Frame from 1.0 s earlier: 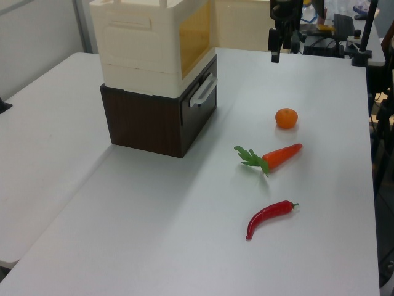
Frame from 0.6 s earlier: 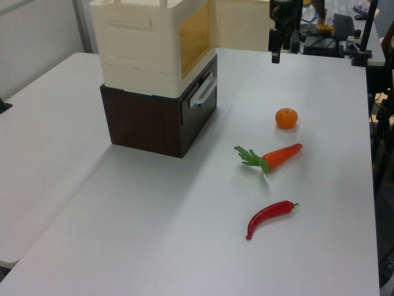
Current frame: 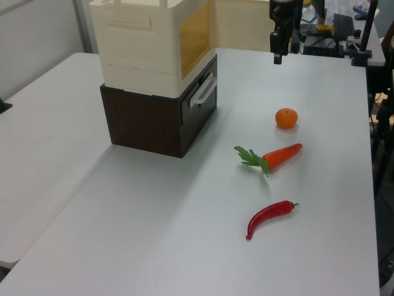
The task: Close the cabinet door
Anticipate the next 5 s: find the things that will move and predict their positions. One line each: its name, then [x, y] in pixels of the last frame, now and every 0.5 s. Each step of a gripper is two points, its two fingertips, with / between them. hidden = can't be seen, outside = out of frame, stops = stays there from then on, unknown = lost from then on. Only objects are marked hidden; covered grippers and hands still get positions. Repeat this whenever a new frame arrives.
cream cabinet door: [254, 25] [254, 25] [254, 25] [254, 25] [254, 25] [254, 25] [254, 25] [251, 28] [233, 35] [211, 39] [197, 40]
gripper: [284, 55]/[278, 64] [281, 59]/[281, 59] [276, 29]/[275, 30] outside outside outside outside [260, 9]/[260, 9] [240, 19]/[240, 19] [213, 19]/[213, 19] [208, 21]/[208, 21]

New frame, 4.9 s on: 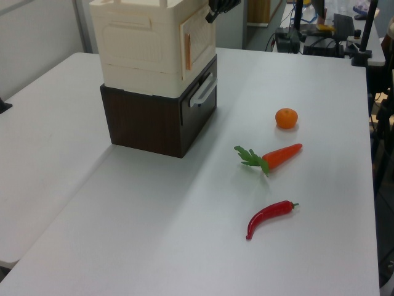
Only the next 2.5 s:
gripper: [208, 21]/[208, 21] [203, 18]/[203, 18] [205, 23]/[205, 23] [227, 47]/[227, 47] [264, 52]/[264, 52] [283, 55]/[283, 56]

